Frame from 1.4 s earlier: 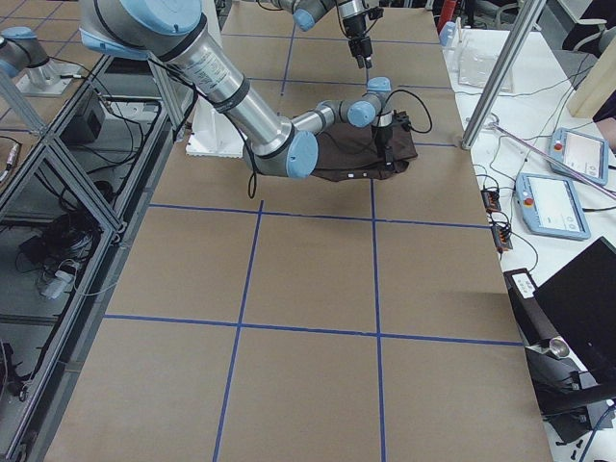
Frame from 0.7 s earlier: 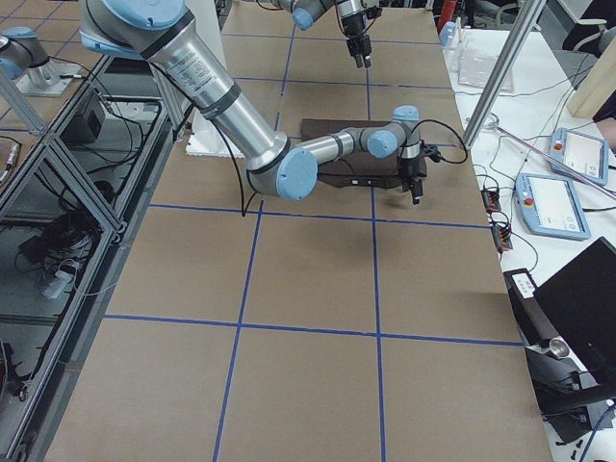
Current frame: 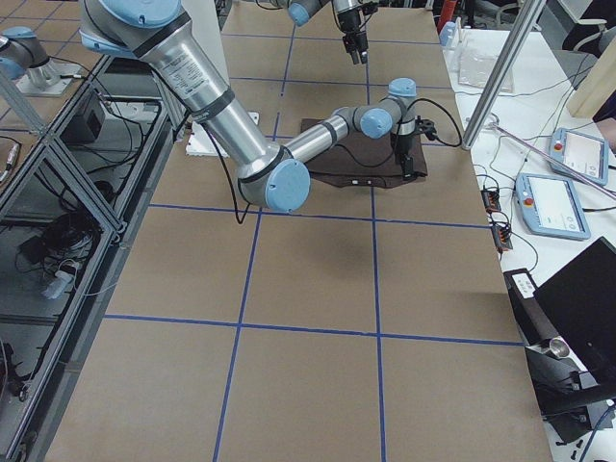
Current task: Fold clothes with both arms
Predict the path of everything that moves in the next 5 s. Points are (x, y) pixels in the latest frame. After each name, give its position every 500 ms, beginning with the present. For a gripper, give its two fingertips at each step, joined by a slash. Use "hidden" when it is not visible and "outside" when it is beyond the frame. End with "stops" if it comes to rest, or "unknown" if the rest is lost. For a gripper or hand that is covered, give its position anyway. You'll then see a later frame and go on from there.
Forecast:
robot's left gripper: (356, 65)/(363, 65) (353, 64)/(360, 64) (350, 68)/(357, 68) (347, 70)/(354, 71) (347, 71)/(354, 71) (347, 71)/(354, 71) (347, 71)/(354, 71) (347, 71)/(354, 72) (347, 72)/(354, 72) (346, 72)/(353, 73) (338, 84)/(345, 86)
robot's right gripper: (389, 162)/(395, 177) (335, 148)/(328, 164) (309, 160)/(297, 171) (316, 160)/(304, 170) (314, 166)/(308, 171) (314, 166)/(306, 174) (313, 168)/(304, 176) (312, 169)/(304, 176) (311, 170)/(307, 173) (310, 170)/(309, 171) (310, 167)/(309, 167)

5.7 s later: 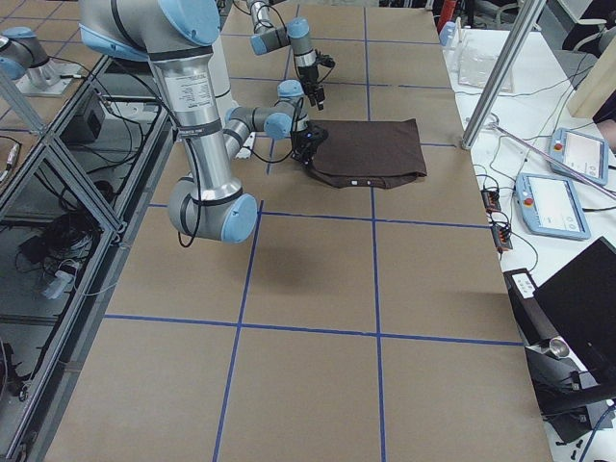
dark brown shirt: (364, 152) (364, 152) (364, 152) (363, 152) (363, 151) (362, 151) (353, 148) (337, 144) (340, 143) (349, 142) (358, 143)
robot's left gripper: (314, 106)/(321, 110) (304, 115)/(310, 120) (303, 117)/(309, 122) (302, 119)/(307, 123) (303, 122)/(306, 124) (304, 122)/(304, 122) (295, 106)/(295, 106) (284, 92)/(285, 92) (319, 91)/(319, 91) (349, 99)/(349, 99) (380, 105)/(381, 105)
robot's right gripper: (310, 166)/(309, 167) (310, 166)/(309, 167) (310, 166)/(309, 167) (310, 165)/(309, 166) (310, 164)/(309, 165) (310, 163)/(309, 164) (294, 153)/(294, 154) (286, 141)/(285, 142) (325, 140)/(324, 141) (355, 147)/(354, 148) (379, 157)/(378, 158)

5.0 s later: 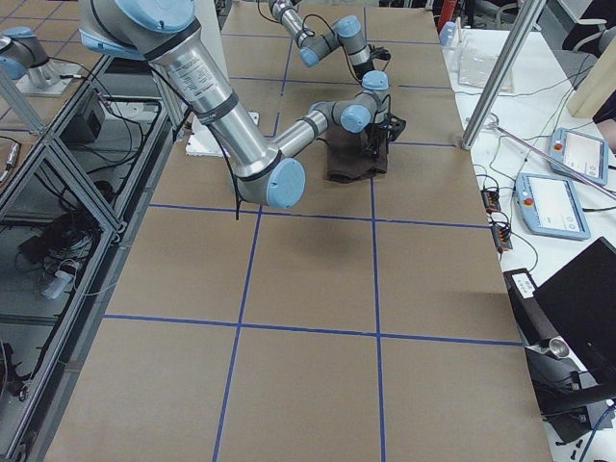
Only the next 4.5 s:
robot's left gripper: (379, 105)/(379, 105) (392, 94)/(398, 98) (369, 71)/(374, 75) (357, 38)/(353, 46) (349, 10)/(343, 17) outside/(341, 5) outside/(342, 1) outside/(349, 2) (352, 1)/(351, 7) (352, 3)/(351, 8)
robot's right gripper: (378, 157)/(377, 158) (411, 154)/(406, 166) (419, 165)/(414, 186) (422, 220)/(426, 246) (410, 255)/(417, 286) (396, 276)/(404, 308) (396, 281)/(405, 311) (392, 281)/(402, 310) (392, 278)/(402, 307) (396, 271)/(407, 300)

